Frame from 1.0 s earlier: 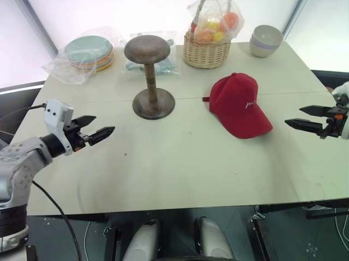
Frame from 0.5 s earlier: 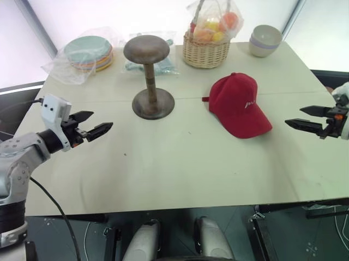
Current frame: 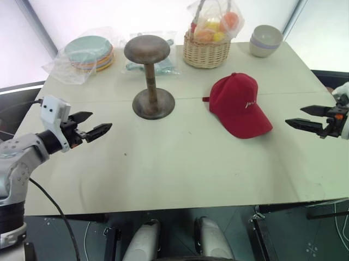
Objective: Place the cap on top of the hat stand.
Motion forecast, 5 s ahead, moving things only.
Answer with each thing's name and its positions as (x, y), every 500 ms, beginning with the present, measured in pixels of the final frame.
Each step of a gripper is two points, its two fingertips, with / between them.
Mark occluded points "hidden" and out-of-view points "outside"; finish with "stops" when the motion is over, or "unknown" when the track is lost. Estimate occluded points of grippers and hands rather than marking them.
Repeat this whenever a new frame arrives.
red baseball cap: (238, 105) (238, 105) (238, 105) (238, 105) (234, 104) (230, 103) (243, 65) (262, 11) hidden hidden (136, 69)
left gripper: (93, 113)/(112, 123) (104, 114)/(119, 127) (119, 116)/(130, 131) (129, 120)/(137, 137) (130, 118)/(140, 135) (129, 115)/(141, 132) (114, 106)/(128, 121) (88, 87)/(105, 101) (75, 81)/(94, 94) (70, 85)/(90, 98) (68, 88)/(89, 100)
right gripper: (300, 109)/(285, 121) (294, 105)/(285, 121) (288, 101)/(285, 123) (275, 108)/(280, 131) (254, 113)/(258, 133) (232, 125)/(235, 132) (238, 87)/(239, 90) (205, 18)/(207, 21) (135, 18)/(137, 20) (122, 65)/(124, 68) (118, 98)/(120, 102)

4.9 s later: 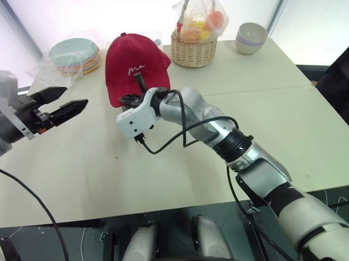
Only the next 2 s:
red baseball cap: (136, 69) (137, 67) (137, 68) (137, 69) (143, 74)
left gripper: (68, 88)/(88, 100) (69, 89)/(90, 101) (71, 90)/(91, 102) (73, 91)/(93, 103) (74, 94)/(94, 105)
right gripper: (118, 99)/(120, 102) (116, 95)/(118, 99) (117, 87)/(120, 105) (110, 89)/(117, 113) (141, 71)/(141, 105)

